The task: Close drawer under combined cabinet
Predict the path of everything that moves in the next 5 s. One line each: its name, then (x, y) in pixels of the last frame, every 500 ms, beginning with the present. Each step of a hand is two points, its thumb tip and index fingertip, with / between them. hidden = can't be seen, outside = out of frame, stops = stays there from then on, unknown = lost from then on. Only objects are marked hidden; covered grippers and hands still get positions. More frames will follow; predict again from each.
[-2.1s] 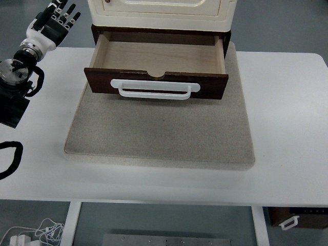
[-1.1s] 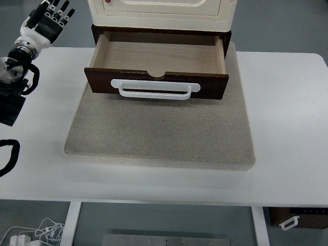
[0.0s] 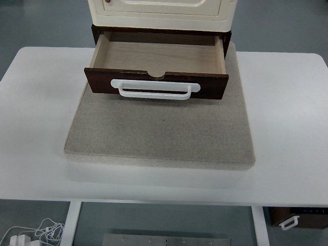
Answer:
dark wooden drawer with white handle: (157, 66) (157, 66) (157, 66) (157, 66) (157, 66) (157, 66) (157, 66) (158, 65) (159, 59) (160, 54) (160, 50)
black and white five-fingered robot hand: outside outside outside outside (165, 158)/(211, 119) (159, 161)/(199, 127) (151, 164)/(184, 137) (160, 147)/(188, 121) (162, 133)/(187, 106) (162, 120)/(183, 92) (160, 111)/(178, 83)

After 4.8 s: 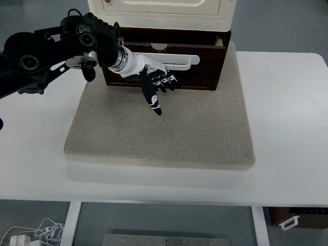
black and white five-fingered robot hand: (160, 114)/(179, 87) (160, 105)/(176, 79) (159, 98)/(172, 71) (167, 99)/(184, 72) (175, 100)/(196, 73) outside outside outside outside outside (42, 8)/(54, 0)

